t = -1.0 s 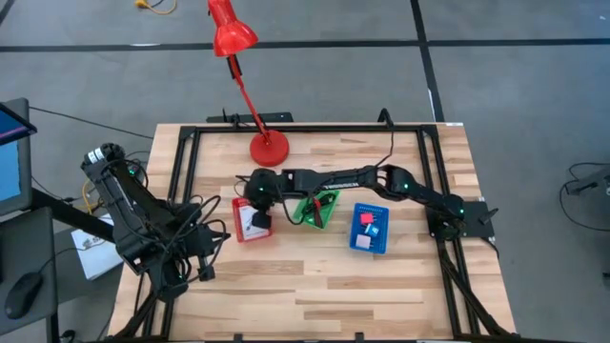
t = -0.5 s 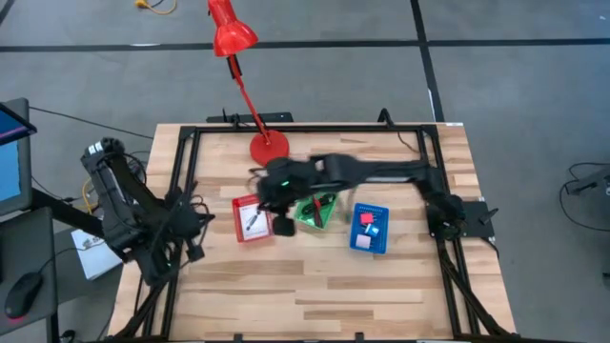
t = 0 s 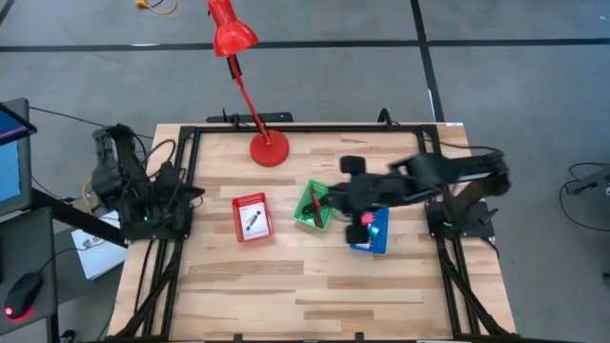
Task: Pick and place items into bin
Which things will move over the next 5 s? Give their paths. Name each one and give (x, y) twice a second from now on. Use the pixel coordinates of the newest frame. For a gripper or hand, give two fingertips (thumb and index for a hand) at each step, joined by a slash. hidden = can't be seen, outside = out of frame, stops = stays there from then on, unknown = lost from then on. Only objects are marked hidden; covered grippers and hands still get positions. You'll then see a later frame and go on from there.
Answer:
robot's left gripper: (205, 192)/(205, 192) (222, 232)/(222, 232) (239, 200)/(239, 200) (231, 187)/(231, 187) (234, 193)/(234, 193) (240, 201)/(240, 201) stops
robot's right gripper: (325, 203)/(325, 203) (356, 231)/(356, 231) (381, 223)/(381, 223) (396, 215)/(396, 215) (386, 219)/(386, 219) stops

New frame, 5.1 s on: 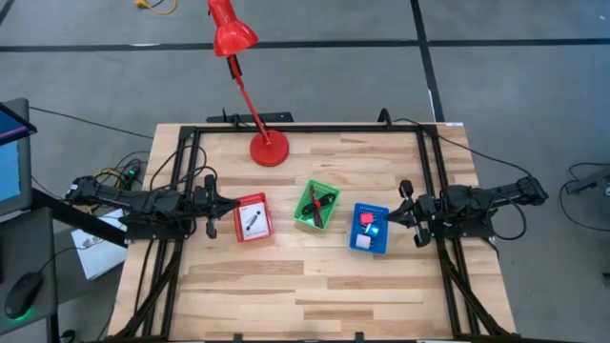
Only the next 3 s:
human hand: outside outside (5, 279)/(18, 280) (11, 280)/(26, 281) (21, 283)/(39, 284) stops

